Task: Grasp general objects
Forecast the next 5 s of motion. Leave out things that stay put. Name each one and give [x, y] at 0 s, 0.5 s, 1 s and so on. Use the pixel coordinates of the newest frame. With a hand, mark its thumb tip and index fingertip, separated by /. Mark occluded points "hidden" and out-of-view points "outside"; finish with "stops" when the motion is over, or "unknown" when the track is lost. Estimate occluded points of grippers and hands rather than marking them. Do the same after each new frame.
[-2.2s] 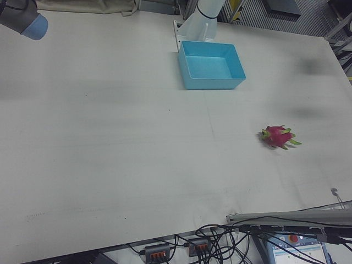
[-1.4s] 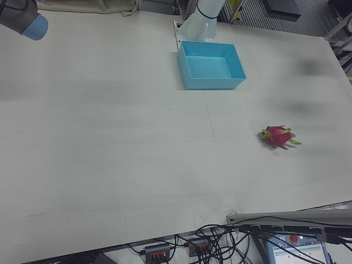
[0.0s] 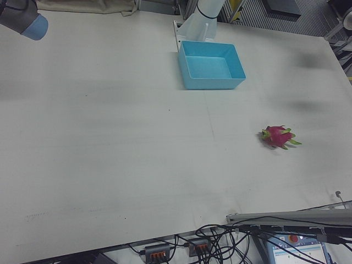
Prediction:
white five-fingered robot hand: outside outside outside outside outside outside [329, 89]/[343, 129] [302, 97]/[320, 135] [286, 103]/[306, 141] [274, 109]/[295, 147] [273, 113]/[294, 150]

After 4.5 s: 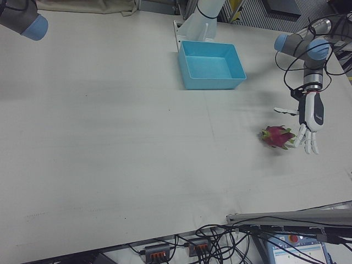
white five-fingered robot hand: [274, 109]/[295, 147] [273, 113]/[294, 149] [271, 116]/[293, 152] [268, 117]/[289, 152] [266, 117]/[284, 151] [265, 119]/[279, 151] [265, 119]/[282, 152] [265, 119]/[283, 153] [263, 119]/[278, 152] [264, 121]/[277, 147] [267, 123]/[278, 140]

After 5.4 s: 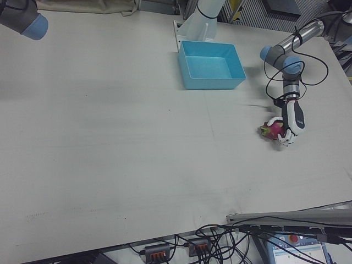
pink dragon fruit: [276, 130] [276, 128] [275, 126] [273, 124] [272, 122] stops
white five-fingered robot hand: [268, 125]/[279, 135] [275, 127]/[278, 134] [282, 122]/[285, 127] [289, 115]/[295, 119] [295, 108]/[304, 111] [275, 88]/[279, 114] [270, 91]/[281, 121] [270, 97]/[289, 125] [272, 92]/[289, 115] [271, 91]/[286, 111] [263, 98]/[275, 120]

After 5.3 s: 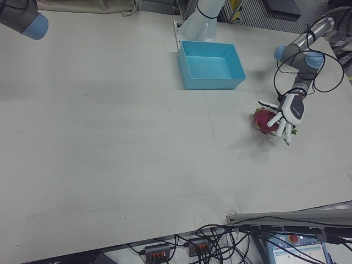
pink dragon fruit: [270, 123] [271, 122] [273, 122] [274, 122] [274, 121] [275, 121] stops
white five-fingered robot hand: [259, 102]/[269, 125] [261, 102]/[272, 126] [264, 103]/[274, 127] [267, 102]/[278, 126] [271, 100]/[282, 123] [275, 97]/[287, 119] [280, 93]/[293, 115] [286, 89]/[299, 111] [279, 94]/[290, 117] [272, 100]/[280, 125] [271, 100]/[278, 124]

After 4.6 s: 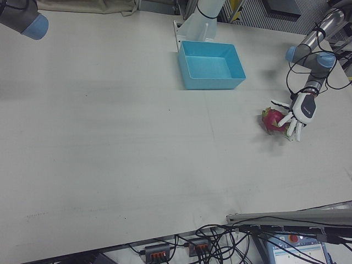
pink dragon fruit: [277, 122] [277, 122] [277, 122] [276, 121] [276, 121] [275, 120] [273, 119] [273, 117] [272, 114] [286, 112] [315, 108]
white five-fingered robot hand: [271, 101]/[279, 125] [271, 100]/[278, 124] [271, 100]/[278, 123] [269, 100]/[275, 123] [267, 100]/[272, 123] [264, 100]/[269, 123] [262, 100]/[267, 124] [262, 101]/[266, 123] [262, 103]/[265, 122] [277, 101]/[280, 121] [308, 94]/[311, 118]

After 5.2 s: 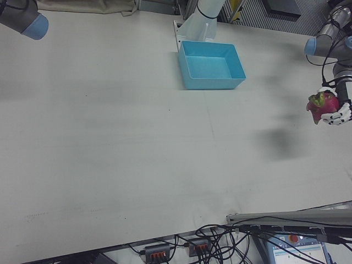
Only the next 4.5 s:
pink dragon fruit: [325, 107] hidden hidden hidden hidden [292, 43] [273, 29] [255, 16] [244, 12] [236, 7]
white five-fingered robot hand: [318, 92]/[322, 117] outside outside outside outside [301, 26]/[284, 45] [281, 13]/[264, 29] [262, 1]/[243, 13] [251, 0]/[232, 9] [244, 0]/[225, 2]

